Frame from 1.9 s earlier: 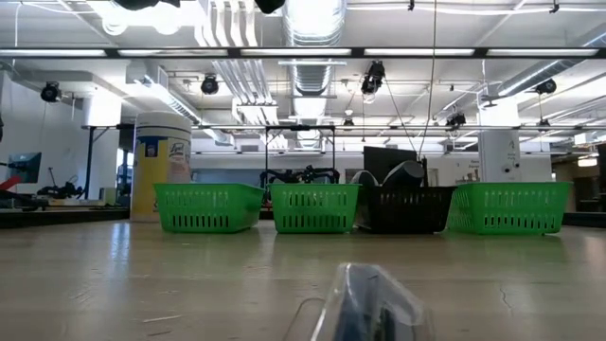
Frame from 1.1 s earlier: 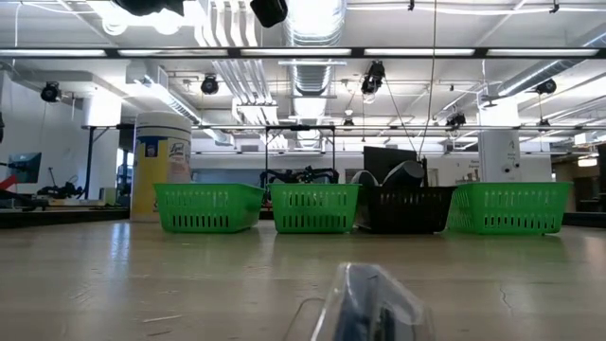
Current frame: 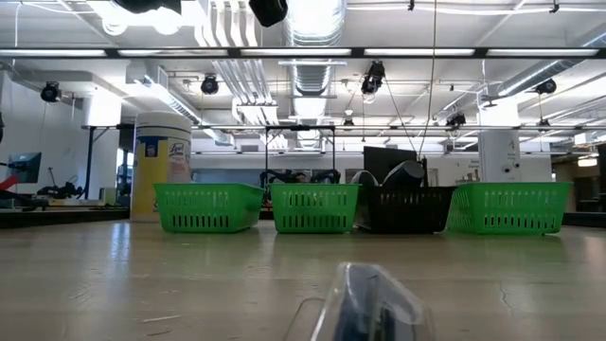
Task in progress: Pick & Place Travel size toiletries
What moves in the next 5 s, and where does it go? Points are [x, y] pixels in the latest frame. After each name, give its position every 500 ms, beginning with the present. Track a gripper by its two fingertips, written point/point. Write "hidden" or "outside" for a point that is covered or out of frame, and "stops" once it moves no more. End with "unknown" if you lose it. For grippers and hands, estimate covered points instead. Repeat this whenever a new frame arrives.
robot's left gripper: outside outside outside outside outside outside outside [206, 1]/outside [139, 112]/[10, 60] [41, 170]/outside [54, 316]/outside
robot's right gripper: outside outside [457, 87]/[460, 88] [483, 144]/[486, 145] [480, 178]/[486, 179] [476, 190]/[486, 191] [444, 162]/[475, 170] [419, 84]/[451, 103] [435, 68]/[481, 97] [419, 61]/[477, 91] [415, 38]/[464, 67]

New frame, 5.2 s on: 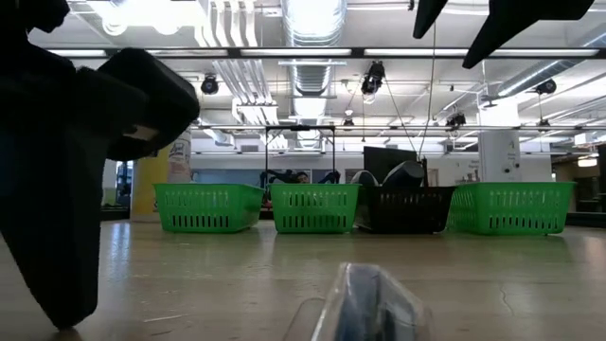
blue razor with clear cap: [360, 314] [269, 322] [274, 244] [304, 144] [333, 44] [373, 93] [314, 243] [138, 292] [125, 286] stops
robot's left gripper: [71, 337]/outside outside [221, 172]/[215, 171] [301, 75]/[301, 72] [332, 40]/[332, 38] outside [334, 5]/[334, 5] [261, 141]/[263, 132] [173, 159]/[170, 135] [141, 149]/[106, 120] [188, 142]/[180, 87]
robot's right gripper: [419, 41]/[465, 68] [426, 44]/[471, 68] outside outside/[472, 7] outside/[442, 23] outside outside/[401, 2] [439, 55]/[476, 73] [440, 83]/[482, 116] [466, 90]/[508, 118] [504, 71]/[527, 92]

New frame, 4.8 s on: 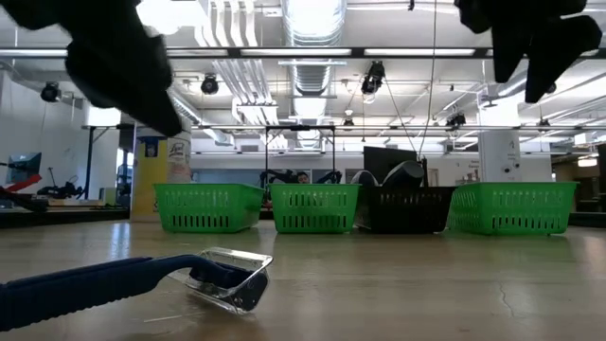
blue razor with clear cap: [125, 286] [125, 286] [125, 286] [167, 257] [208, 228] hidden hidden hidden hidden hidden hidden
robot's left gripper: [171, 132]/[153, 82] [135, 217]/[126, 194] [5, 299]/outside [36, 325]/outside [198, 240]/[199, 241] [332, 9]/[336, 2] outside outside outside outside outside
robot's right gripper: [501, 85]/[532, 104] [497, 57]/[514, 80] [495, 58]/[508, 80] [503, 77]/[516, 93] [512, 34]/[519, 72] outside/[489, 33] outside outside outside outside outside

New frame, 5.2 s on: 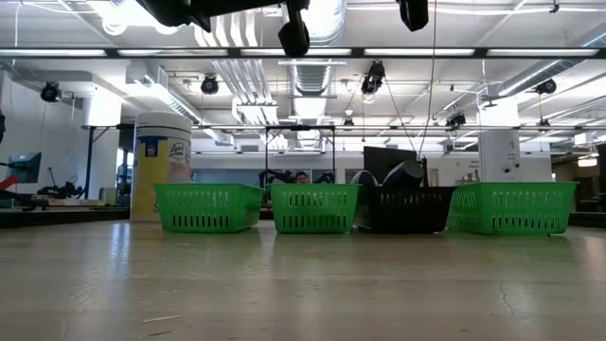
blue razor with clear cap: hidden hidden [423, 81] [466, 147] hidden hidden hidden hidden hidden hidden hidden
robot's left gripper: outside outside [340, 58]/[350, 15] [316, 100]/[331, 63] [310, 107]/[325, 73] [289, 73]/[293, 28] [305, 74]/[304, 42] [263, 42]/[265, 23] [198, 52]/[213, 47] [195, 58]/[209, 52] [140, 30]/[158, 26]
robot's right gripper: outside outside [375, 51]/[376, 53] [454, 149]/[458, 151] [468, 169]/[481, 174] [426, 67]/[440, 88] [363, 86]/[369, 102] [352, 79]/[357, 85] [348, 89]/[351, 90] [341, 90]/[343, 91] [339, 86]/[343, 90]

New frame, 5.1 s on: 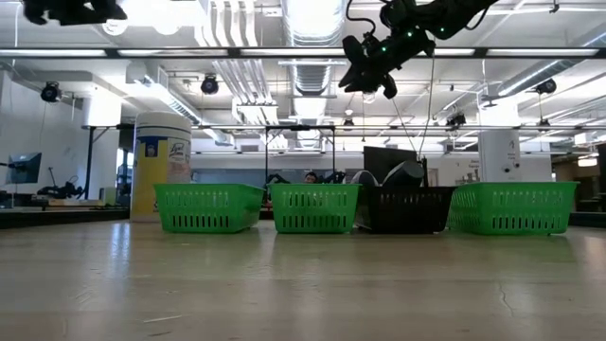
robot's left gripper: [122, 31]/[143, 29] [93, 77]/[119, 79] [64, 97]/[96, 100] [46, 129]/[81, 132] [13, 120]/[53, 123] [47, 121]/[81, 121] [93, 123]/[117, 120] stops
robot's right gripper: [339, 86]/[344, 90] [339, 86]/[345, 92] [338, 86]/[346, 93] [338, 87]/[346, 93] [339, 87]/[345, 92] [340, 88]/[345, 92] [340, 88]/[345, 92] [339, 85]/[346, 92] [346, 72]/[354, 80] [421, 45]/[430, 52] [472, 39]/[476, 42]

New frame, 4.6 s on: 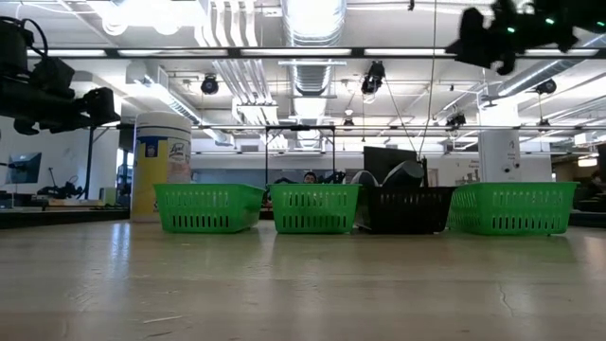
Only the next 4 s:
robot's right gripper: [438, 51]/[447, 58] [482, 35]/[487, 36] [525, 95]/[534, 96] [524, 124]/[528, 124] [523, 126]/[529, 126] [521, 126]/[531, 126] stops

